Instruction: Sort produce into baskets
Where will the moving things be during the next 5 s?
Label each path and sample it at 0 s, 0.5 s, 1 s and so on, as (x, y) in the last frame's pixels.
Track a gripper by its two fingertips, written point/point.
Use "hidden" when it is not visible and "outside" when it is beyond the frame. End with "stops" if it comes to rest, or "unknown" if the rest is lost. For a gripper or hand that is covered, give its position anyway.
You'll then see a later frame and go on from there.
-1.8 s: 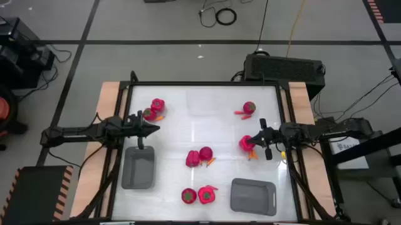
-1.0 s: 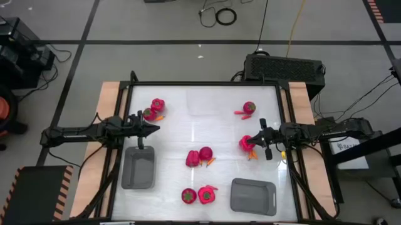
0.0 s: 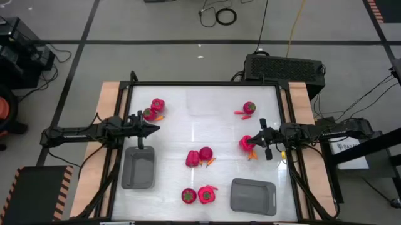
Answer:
robot's left gripper: (160, 128)/(160, 128) (160, 128)/(160, 128) (160, 128)/(160, 128) (160, 124)/(160, 124) (160, 124)/(160, 124) (160, 124)/(160, 124) (160, 124)/(160, 124) (157, 115)/(157, 115) (155, 108)/(155, 108) (187, 128)/(187, 128) (196, 152)/(196, 152)
robot's right gripper: (246, 141)/(246, 141) (246, 141)/(246, 141) (246, 141)/(246, 141) (246, 141)/(246, 141) (246, 141)/(246, 141) (247, 138)/(247, 135) (236, 138)/(236, 134) (223, 145)/(223, 140) (226, 146)/(226, 141) stops

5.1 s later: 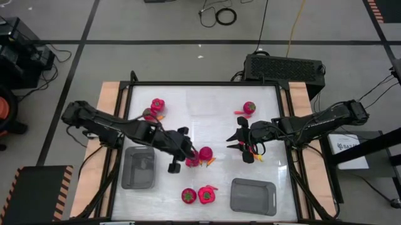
red bell pepper: (193, 159) (193, 159) (193, 159) (193, 159) (188, 159) (184, 159) (175, 159) (152, 161) (134, 162) (136, 161) (138, 161)
robot's left gripper: (195, 155)/(195, 156) (197, 153)/(196, 168) (197, 152)/(196, 167) (196, 150)/(196, 166) (193, 150)/(193, 165) (193, 152)/(193, 164) (170, 151)/(171, 163) (140, 156)/(142, 168) (136, 152)/(137, 165) (135, 152)/(137, 166) (148, 128)/(156, 141)

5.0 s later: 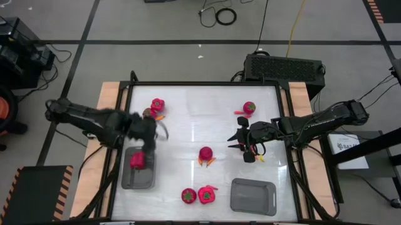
red bell pepper: (158, 105) (158, 105) (158, 105) (158, 105) (158, 105) (160, 113) (149, 146) (147, 152) (145, 157) stops
robot's left gripper: (148, 128)/(156, 141) (146, 102)/(158, 108) (152, 100)/(163, 106) (153, 101)/(164, 107) (154, 102)/(163, 107) (158, 105)/(168, 109) (146, 141)/(155, 147) (140, 153)/(152, 158) (139, 154)/(151, 159) (140, 153)/(153, 159) (143, 148)/(156, 156)

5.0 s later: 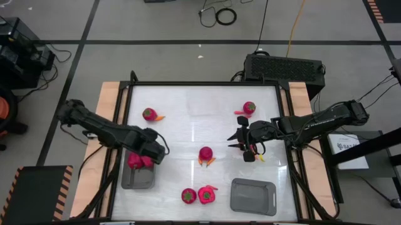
red bell pepper with green stem: (206, 195) (206, 195) (206, 195) (206, 195) (206, 195) (206, 195) (206, 195) (206, 196) (208, 193) (211, 182) (180, 172)
robot's left gripper: (143, 148)/(156, 156) (195, 148)/(199, 164) (214, 155)/(217, 172) (212, 179)/(210, 198) (210, 187)/(207, 205) (210, 185)/(207, 203) (209, 188)/(206, 205) (208, 187)/(205, 204) (209, 186)/(207, 201) (212, 174)/(210, 189) (179, 152)/(182, 167)
robot's right gripper: (228, 145)/(227, 140) (226, 145)/(226, 140) (247, 133)/(250, 129) (247, 139)/(252, 129) (246, 141)/(252, 129) stops

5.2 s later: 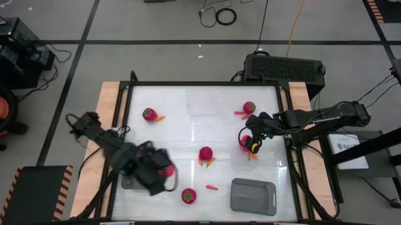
red bell pepper with green stem: (165, 169) (136, 171) (135, 175) (132, 175) (130, 176) stops
robot's left gripper: (160, 161)/(165, 176) (131, 168)/(140, 179) (129, 174)/(141, 180) (124, 172)/(137, 178) (121, 174)/(136, 180) (119, 169)/(134, 176) (145, 157)/(158, 165) (186, 135)/(196, 145) (221, 124)/(229, 135) (250, 123)/(256, 137) (254, 128)/(258, 142)
robot's right gripper: (243, 141)/(249, 129) (237, 139)/(243, 129) (236, 139)/(243, 130) (236, 139)/(243, 130) (236, 139)/(244, 130) (236, 139)/(244, 130) (242, 143)/(249, 134) (247, 143)/(256, 134) (259, 128)/(267, 121) (265, 125)/(273, 117) (267, 126)/(274, 117)

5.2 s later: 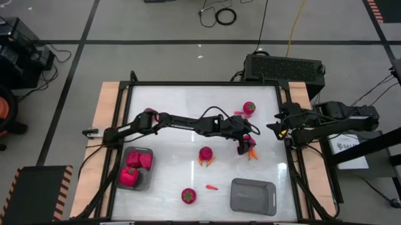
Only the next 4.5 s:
red bell pepper: (247, 143) (247, 143) (247, 143) (248, 144) (249, 145) (249, 146) (252, 142) (221, 151) (173, 175) (147, 177)
robot's left gripper: (252, 130)/(256, 144) (249, 133)/(252, 145) (248, 136)/(249, 144) (249, 135)/(251, 143) (250, 138)/(252, 146) (251, 139)/(252, 144) (253, 138)/(253, 138) (231, 143)/(231, 143) (174, 168)/(174, 168) (149, 168)/(149, 168)

